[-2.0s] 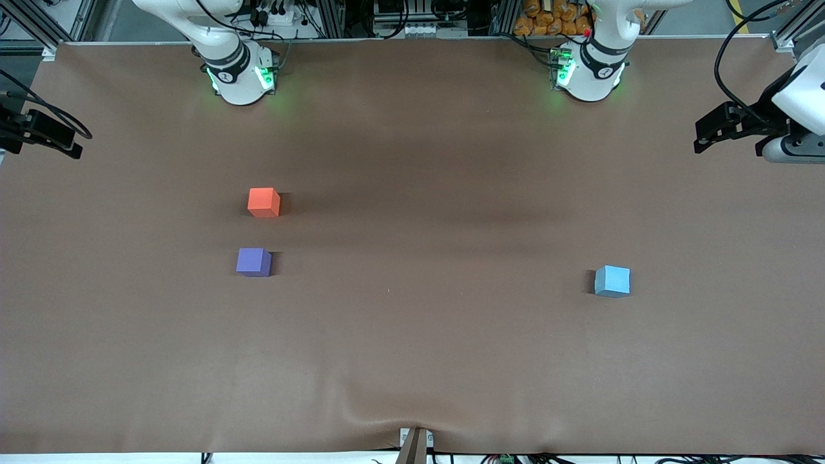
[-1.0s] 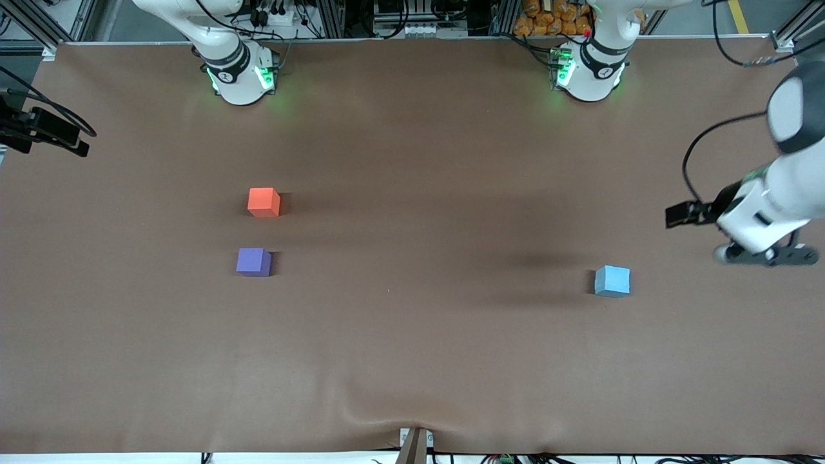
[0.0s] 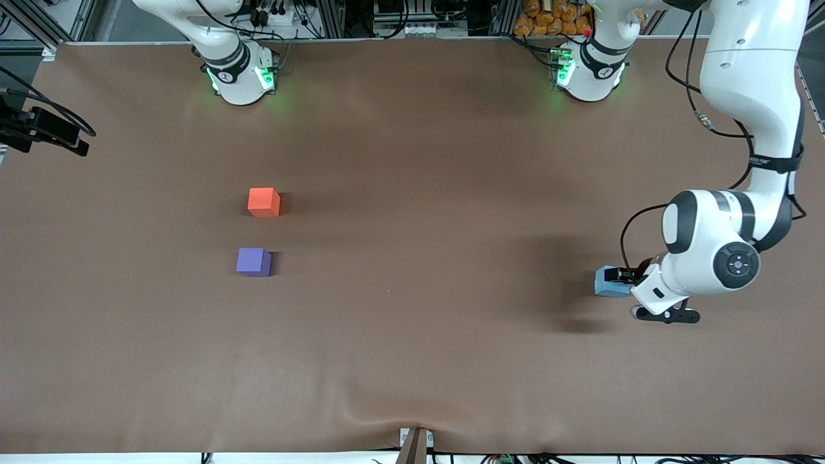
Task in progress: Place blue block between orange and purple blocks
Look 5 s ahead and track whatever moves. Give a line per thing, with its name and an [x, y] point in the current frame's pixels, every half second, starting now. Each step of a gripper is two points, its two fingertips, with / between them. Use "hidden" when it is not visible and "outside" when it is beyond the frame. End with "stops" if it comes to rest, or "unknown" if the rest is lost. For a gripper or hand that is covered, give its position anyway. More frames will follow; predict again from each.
light blue block: [612, 281] [612, 281] [612, 281] [616, 283] [543, 254] hidden hidden [406, 220] hidden [406, 220] [406, 220]
robot's left gripper: [610, 279]/[647, 280] [599, 280]/[634, 282] [598, 284]/[623, 285] [604, 285]/[626, 286] [529, 256]/[551, 256] [453, 228]/[473, 227] [408, 222]/[427, 219] [389, 220]/[419, 217] [402, 222]/[441, 217] [504, 248]/[545, 234] [595, 246]/[640, 237]
robot's right gripper: [31, 147]/[85, 151] [30, 147]/[84, 151] [30, 147]/[84, 151] [31, 146]/[84, 150] [31, 146]/[84, 150] [32, 146]/[85, 150] [32, 146]/[85, 150] [32, 146]/[85, 150] [32, 146]/[85, 149] [34, 145]/[87, 148] [87, 172]/[136, 172]

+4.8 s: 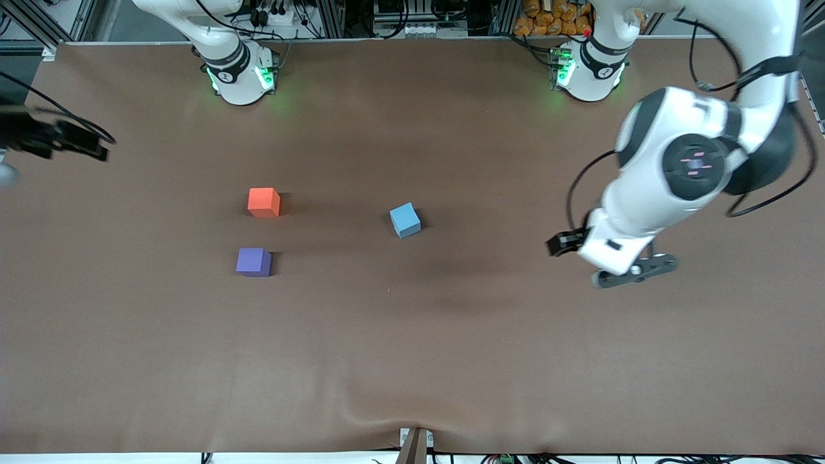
light blue block: [406, 220] [406, 220] [406, 220] [406, 220] [406, 220] [406, 220] hidden hidden [255, 219] [249, 221] [255, 226]
robot's left gripper: [559, 252]/[602, 240] [624, 239]/[671, 232] [690, 206]/[742, 208] [707, 160]/[764, 165] [702, 158]/[758, 161] [702, 157]/[758, 161] [702, 157]/[758, 161] [702, 158]/[758, 161] stops
robot's right gripper: [55, 155]/[106, 157] [135, 177]/[183, 171] [257, 208]/[298, 192] [349, 220]/[384, 202] [388, 220]/[419, 204] [392, 222]/[423, 208] [396, 226]/[415, 218] [326, 220]/[349, 217] [243, 216]/[265, 216] [237, 216]/[257, 217] [245, 222]/[264, 223]

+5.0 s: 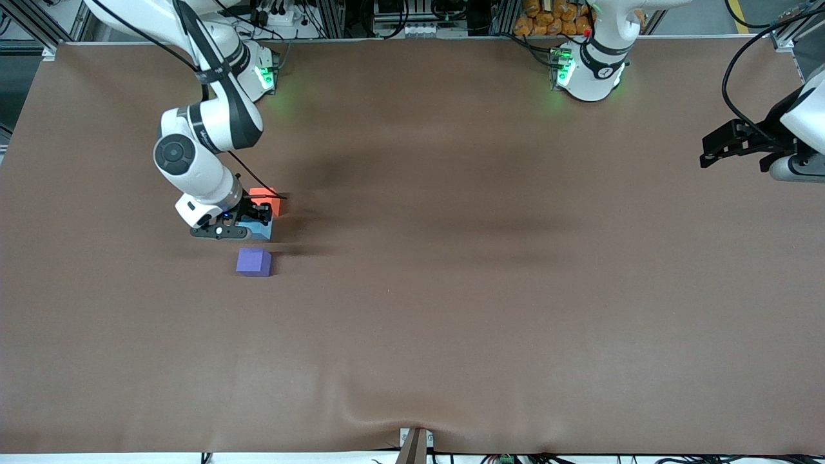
robot's right gripper: [245, 222]/[264, 222] [248, 225]/[267, 225] [251, 228]/[269, 228] [249, 230]/[267, 230] [248, 233]/[266, 233] [236, 230]/[270, 230] [180, 229]/[226, 227] [100, 192]/[151, 195] [41, 147]/[96, 154] [20, 154]/[75, 156] [25, 148]/[79, 150]

